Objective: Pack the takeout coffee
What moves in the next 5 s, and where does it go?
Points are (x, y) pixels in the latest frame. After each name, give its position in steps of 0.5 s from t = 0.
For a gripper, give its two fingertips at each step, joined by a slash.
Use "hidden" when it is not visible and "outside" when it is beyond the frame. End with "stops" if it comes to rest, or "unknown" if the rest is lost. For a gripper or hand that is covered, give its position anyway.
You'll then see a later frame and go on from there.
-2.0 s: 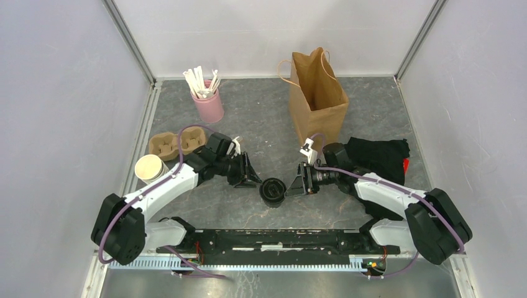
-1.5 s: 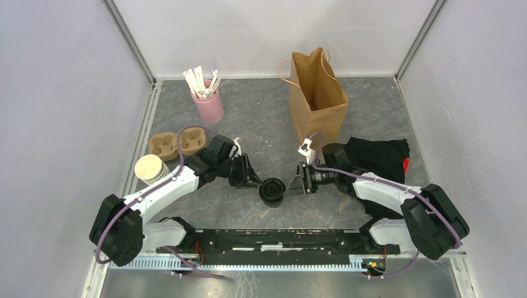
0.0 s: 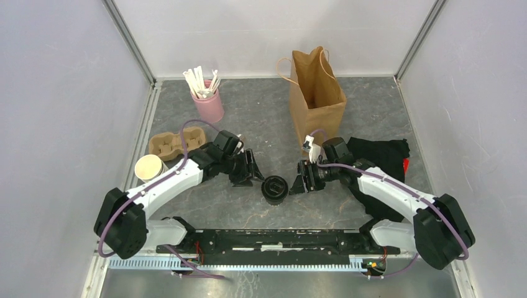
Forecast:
robot's left gripper: (253, 184)/(264, 180) (255, 184)/(264, 180) (251, 192)/(259, 189) (248, 195)/(259, 192) (250, 192)/(260, 188) (251, 192)/(260, 189) (254, 194)/(261, 192) (252, 198)/(262, 196) (251, 190)/(261, 186) (255, 189)/(264, 185) (255, 191)/(263, 188)
robot's right gripper: (289, 193)/(298, 191) (286, 193)/(293, 192) (284, 186)/(291, 183) (285, 185)/(294, 182) (287, 192)/(295, 190) (285, 194)/(292, 193) (285, 193)/(292, 191) (283, 183)/(292, 180) (289, 191)/(299, 187) (287, 196)/(295, 194) (286, 197)/(293, 196)

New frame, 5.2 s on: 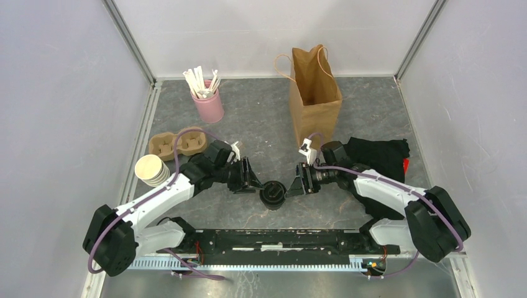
black lidded coffee cup: (273, 194) (271, 194) (270, 193) (270, 193) (270, 193) (269, 193) (268, 192) (268, 192) (268, 191) (268, 191) (306, 177)
robot's left gripper: (255, 192)/(262, 189) (254, 192)/(261, 190) (249, 195)/(262, 191) (247, 188)/(257, 183) (248, 191)/(257, 187) (250, 191)/(257, 188) (248, 193)/(255, 190) (247, 189)/(256, 185) (232, 176)/(248, 171) (220, 172)/(237, 166) (220, 173)/(237, 167)
robot's right gripper: (286, 197)/(294, 196) (284, 194)/(291, 192) (282, 187)/(291, 184) (286, 197)/(295, 195) (281, 197)/(288, 196) (282, 198)/(288, 197) (283, 189)/(291, 185) (286, 185)/(298, 178) (265, 190)/(278, 172) (264, 196)/(275, 177) (290, 181)/(305, 168)

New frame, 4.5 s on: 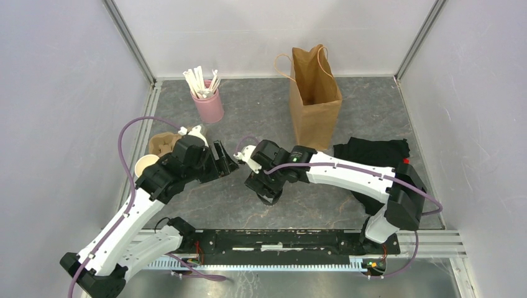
black lidded coffee cup: (268, 191) (309, 176) (322, 176) (318, 179) (314, 179) (315, 171) (320, 164) (321, 164) (319, 163) (318, 161) (296, 148)
robot's left gripper: (220, 172)/(237, 166) (220, 173)/(237, 167) (222, 173)/(239, 167) (226, 172)/(243, 167) (246, 176)/(261, 171) (249, 176)/(264, 171) (248, 177)/(263, 171) (245, 178)/(261, 175) (247, 178)/(263, 178) (260, 169)/(274, 168) (284, 152)/(296, 152)
robot's right gripper: (264, 196)/(275, 177) (296, 179)/(312, 166) (317, 173)/(338, 163) (317, 170)/(339, 160) (312, 177)/(331, 166) (309, 183)/(328, 172) (318, 155)/(338, 159) (318, 154)/(335, 160) (315, 157)/(330, 164) (313, 153)/(325, 160) (291, 136)/(299, 143)

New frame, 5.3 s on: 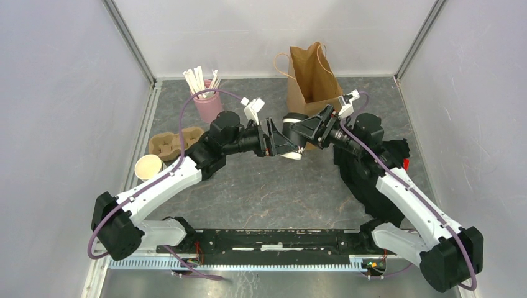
black lidded coffee cup: (294, 137) (295, 136) (279, 150) (274, 154) (273, 154) (273, 155) (273, 156) (280, 159) (300, 164) (321, 169) (329, 176)
robot's left gripper: (286, 148)/(298, 148) (288, 147)/(296, 149) (270, 156)/(277, 168) (261, 155)/(269, 171) (261, 156)/(269, 171) (262, 156)/(269, 172) (262, 157)/(269, 173) (259, 155)/(271, 175) (253, 154)/(268, 167) (244, 148)/(263, 154) (241, 149)/(260, 149)
robot's right gripper: (291, 126)/(298, 133) (294, 127)/(302, 133) (302, 140)/(317, 134) (284, 144)/(296, 138) (278, 147)/(291, 141) (278, 146)/(292, 142) (276, 146)/(289, 144) (284, 150)/(297, 147) (322, 162)/(342, 157) (327, 168)/(350, 162) (328, 170)/(352, 163)

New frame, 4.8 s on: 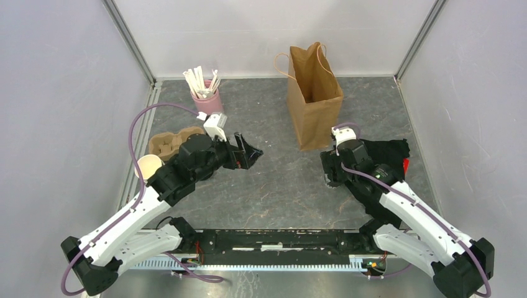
black lidded coffee cup: (333, 172) (326, 177) stops
robot's left gripper: (242, 149)/(261, 151) (239, 153)/(258, 149) (233, 155)/(251, 148) (212, 152)/(235, 141) (170, 149)/(195, 137) (149, 159)/(163, 153) (156, 163)/(166, 158) (160, 162)/(162, 161) (160, 162)/(160, 162) (153, 162)/(153, 162) (147, 163)/(147, 163)
robot's right gripper: (327, 171)/(351, 164) (327, 168)/(351, 160) (322, 164)/(345, 153) (316, 166)/(337, 154) (316, 167)/(337, 154) (318, 169)/(338, 155) stops

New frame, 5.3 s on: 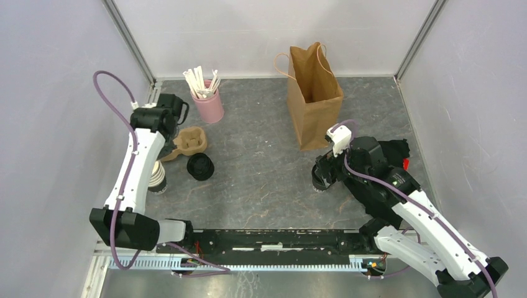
stack of paper cups: (154, 176) (161, 178) (168, 177) stops
open black paper cup: (151, 171) (158, 174) (163, 174) (165, 175) (165, 175) (165, 176) (164, 175) (163, 171) (169, 166) (183, 160) (245, 177)
robot's left gripper: (155, 159)/(155, 159) (162, 161)/(162, 161) (166, 162)/(166, 162) (167, 163)/(167, 163) (166, 164)/(166, 164) (167, 164)/(167, 164) (167, 165)/(167, 165) (162, 160)/(162, 160) (151, 145)/(151, 145) (177, 151)/(177, 151) (254, 168)/(254, 168)
robot's right gripper: (316, 172)/(335, 157) (314, 169)/(333, 155) (265, 154)/(279, 139) (202, 173)/(214, 166) (174, 174)/(182, 171) (172, 176)/(180, 175) (171, 175)/(179, 174) (172, 175)/(180, 174) (174, 174)/(184, 172) (230, 141)/(242, 130) (314, 145)/(338, 129)

